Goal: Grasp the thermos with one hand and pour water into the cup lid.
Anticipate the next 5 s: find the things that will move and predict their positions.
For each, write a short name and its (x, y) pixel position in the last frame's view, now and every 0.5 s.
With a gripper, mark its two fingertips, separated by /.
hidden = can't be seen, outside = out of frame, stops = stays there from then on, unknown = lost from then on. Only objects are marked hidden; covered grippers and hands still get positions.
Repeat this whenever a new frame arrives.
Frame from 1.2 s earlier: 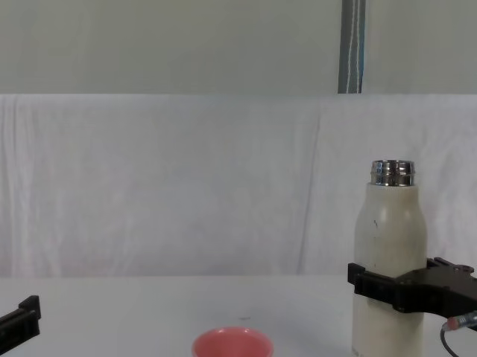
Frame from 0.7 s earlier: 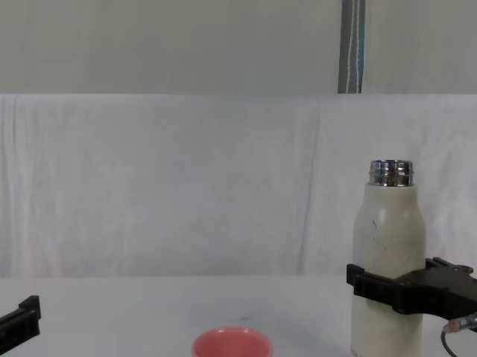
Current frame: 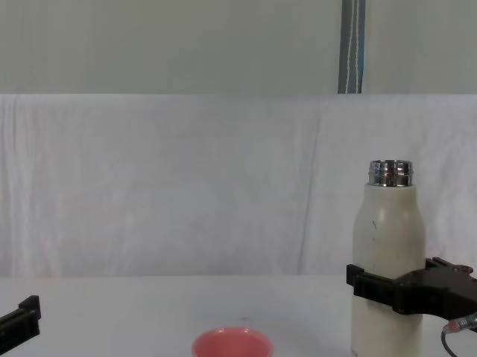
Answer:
robot's right gripper: (347, 265)/(398, 257) (346, 266)/(400, 257) (346, 266)/(400, 257) (346, 266)/(400, 257) (350, 267)/(405, 259) (363, 277)/(418, 268) (386, 296)/(441, 285) (412, 299)/(469, 289) (430, 304)/outside (440, 298)/outside (431, 300)/outside

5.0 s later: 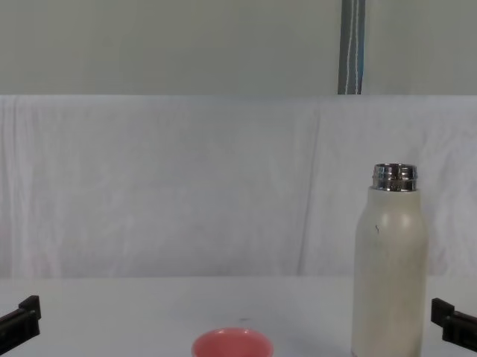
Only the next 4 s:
robot's right gripper: (432, 299)/outside (401, 307)/(467, 293) (388, 302)/(453, 289) (384, 299)/(450, 286) (371, 308)/(435, 286) (378, 316)/(443, 295) (382, 328)/(447, 305) stops

